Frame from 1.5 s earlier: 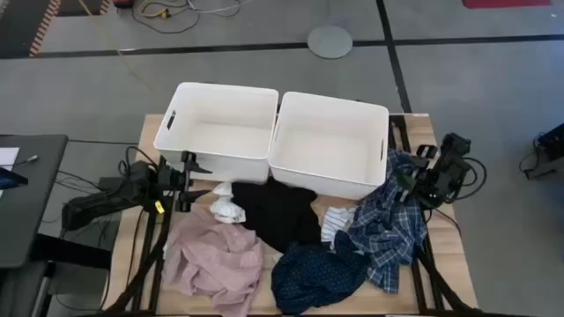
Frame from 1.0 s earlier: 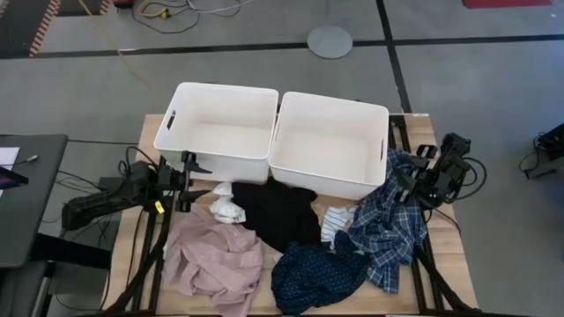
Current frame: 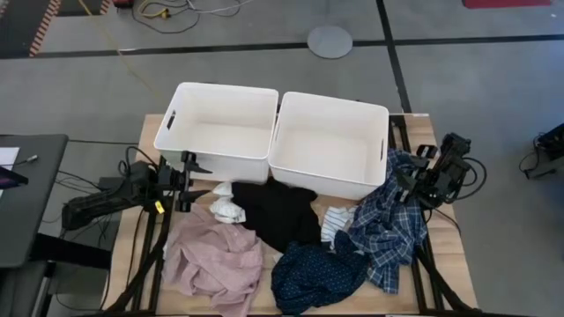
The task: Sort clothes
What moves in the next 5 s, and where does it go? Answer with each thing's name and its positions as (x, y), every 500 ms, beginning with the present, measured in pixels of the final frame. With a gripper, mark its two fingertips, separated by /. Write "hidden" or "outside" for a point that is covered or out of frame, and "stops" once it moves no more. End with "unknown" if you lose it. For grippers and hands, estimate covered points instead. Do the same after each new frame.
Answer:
robot's left gripper: (214, 173)/(212, 190) (214, 173)/(212, 190) (214, 173)/(212, 190) (214, 173)/(212, 190) (214, 173)/(212, 190) (214, 173)/(212, 190) (213, 173)/(211, 190) (214, 173)/(211, 189) (204, 178)/(196, 194) (153, 170)/(143, 191) (226, 179)/(217, 197)

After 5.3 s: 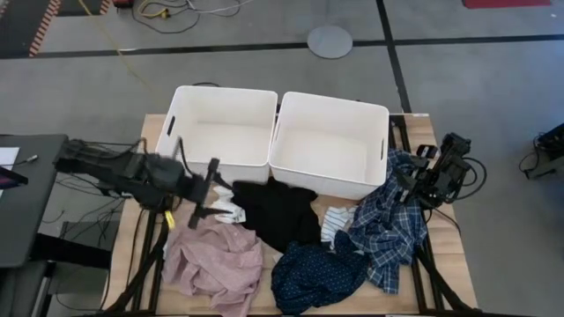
robot's left gripper: (240, 196)/(234, 214) (230, 207)/(228, 224) (227, 213)/(227, 229) (230, 215)/(230, 231) (231, 213)/(233, 228) (231, 211)/(233, 226) (230, 206)/(233, 220) stops

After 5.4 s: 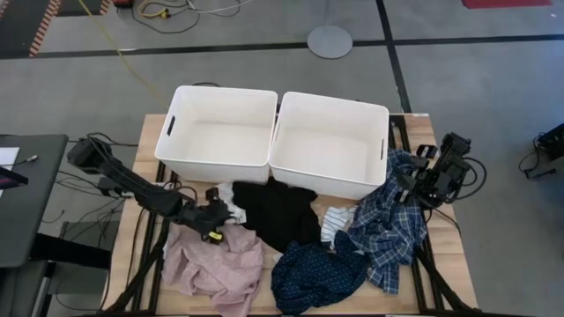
white sock: (230, 205) (235, 204) (239, 203) (244, 203) (242, 185) (253, 178) (264, 174) (265, 171) (263, 166) (291, 147) (332, 124)
robot's left gripper: (236, 217)/(236, 217) (240, 218)/(240, 218) (238, 228)/(238, 228) (237, 208)/(237, 208) (235, 198)/(235, 199) (246, 186)/(246, 186) (256, 173)/(256, 173) (259, 174)/(259, 174) (260, 169)/(260, 169) (252, 154)/(253, 175) (238, 181)/(234, 200)
robot's right gripper: (392, 167)/(397, 156) (391, 168)/(396, 158) (391, 169)/(396, 159) (398, 172)/(399, 161) (410, 184)/(409, 171) (373, 179)/(379, 149) (289, 173)/(290, 144) (262, 177)/(261, 153) (265, 157)/(265, 156) (297, 123)/(297, 123) (337, 120)/(337, 120)

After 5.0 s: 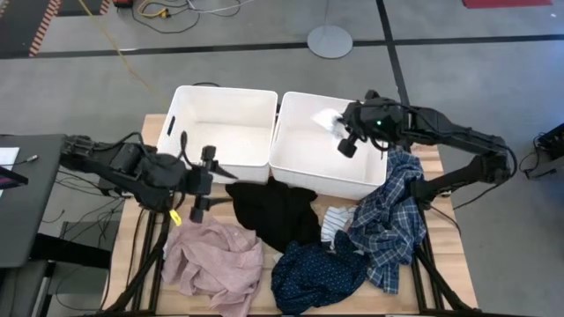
white sock: (332, 124) (338, 134) (332, 161) stops
striped white cloth: (338, 225) (338, 225) (338, 225) (338, 225) (338, 225) (338, 225) (335, 226) (326, 222) (314, 214) (298, 206) (295, 204)
robot's left gripper: (238, 181)/(234, 200) (248, 205)/(242, 223) (273, 224)/(266, 241) (315, 223)/(310, 239) (330, 223)/(326, 237) (332, 224)/(328, 236) (330, 229)/(330, 230) (328, 222)/(328, 222) (311, 205)/(311, 205) (295, 200)/(295, 200) (291, 203)/(291, 203)
robot's right gripper: (337, 120)/(337, 120) (340, 131)/(340, 130) (342, 144)/(349, 133) (355, 162)/(362, 147) (360, 188)/(362, 169) (362, 200)/(362, 179) (363, 202)/(363, 180) (364, 207)/(363, 185) (354, 226)/(351, 202) (328, 230)/(326, 206) (302, 222)/(300, 198)

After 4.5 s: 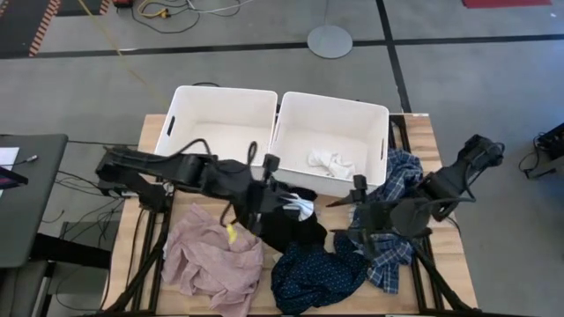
striped white cloth: (298, 206) (295, 204) (292, 201) (289, 199) (301, 165) (328, 133) (338, 130) (341, 136) (341, 157) (342, 164) (342, 164)
robot's left gripper: (295, 200)/(295, 200) (291, 203)/(291, 203) (289, 209)/(288, 209) (282, 196)/(280, 201) (253, 174)/(251, 190) (254, 194)/(250, 208) (262, 214)/(258, 227) (265, 220)/(260, 233) (268, 221)/(264, 234) (274, 219)/(269, 233) (274, 215)/(269, 228)
robot's right gripper: (328, 230)/(326, 206) (302, 222)/(300, 198) (295, 204)/(295, 197) (295, 191)/(295, 191) (305, 154)/(305, 154) (335, 121)/(335, 121) (342, 119)/(342, 119) (344, 125)/(346, 123) (344, 139)/(350, 130) (341, 138)/(349, 126) (350, 162)/(354, 148)

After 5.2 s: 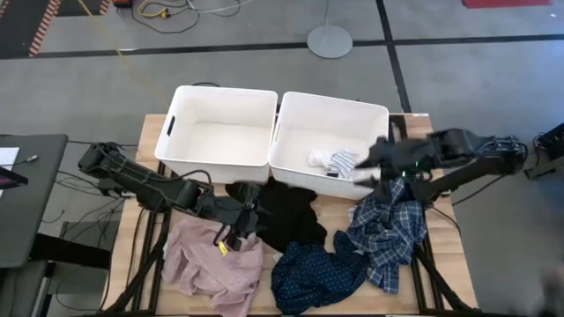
navy dotted shirt: (318, 275) (318, 275) (318, 275) (318, 275) (317, 274) (309, 265) (315, 224) (309, 208) (301, 208) (298, 213) (291, 196)
robot's left gripper: (270, 215)/(265, 228) (267, 215)/(262, 227) (261, 215)/(257, 227) (260, 216)/(256, 228) (261, 216)/(256, 228) (267, 217)/(262, 229) (281, 208)/(276, 227) (291, 180)/(285, 213) (311, 189)/(302, 220) (306, 211)/(304, 215) (290, 191)/(289, 194)
robot's right gripper: (353, 188)/(354, 172) (335, 249)/(333, 232) (316, 278)/(314, 261) (311, 281)/(309, 258) (308, 269)/(308, 267) (308, 249)/(307, 249) (322, 209)/(322, 208) (316, 186)/(316, 185) (294, 190)/(294, 189) (292, 194)/(292, 193) (307, 189)/(308, 177)

